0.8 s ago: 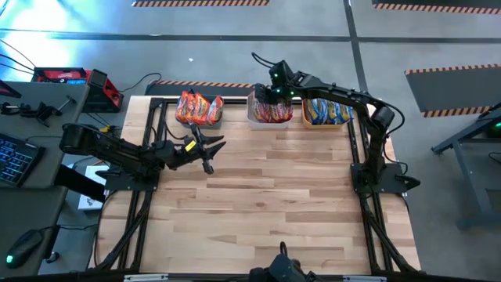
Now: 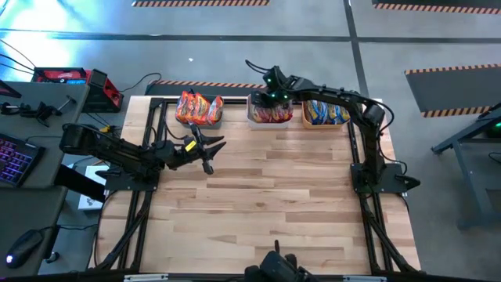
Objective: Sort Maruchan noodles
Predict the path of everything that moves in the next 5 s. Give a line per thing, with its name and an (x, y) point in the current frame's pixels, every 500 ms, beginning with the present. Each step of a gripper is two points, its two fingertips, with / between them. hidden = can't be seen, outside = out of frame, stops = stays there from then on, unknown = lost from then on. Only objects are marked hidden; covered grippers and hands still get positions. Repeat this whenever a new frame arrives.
robot's left gripper: (225, 138)/(226, 142) (225, 138)/(226, 142) (225, 139)/(226, 143) (225, 140)/(227, 144) (225, 140)/(227, 144) (226, 141)/(227, 145) (226, 142)/(227, 146) (221, 148)/(222, 152) (216, 154)/(216, 154) (206, 157)/(206, 157) (196, 154)/(196, 154)
robot's right gripper: (258, 106)/(258, 106) (254, 98)/(260, 97) (256, 104)/(258, 104) (251, 95)/(251, 95) (254, 98)/(254, 98) (250, 111)/(250, 111) (248, 101)/(248, 101) (272, 123)/(272, 123) (293, 136)/(293, 136) (307, 147)/(307, 147) (313, 145)/(313, 145)

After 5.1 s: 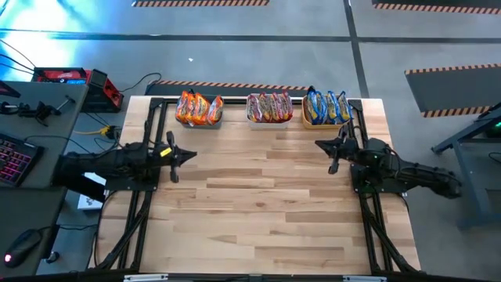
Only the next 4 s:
robot's left gripper: (196, 153)/(196, 153) (197, 148)/(197, 148) (196, 140)/(196, 140) stops
robot's right gripper: (315, 142)/(315, 142) (317, 138)/(317, 138) stops

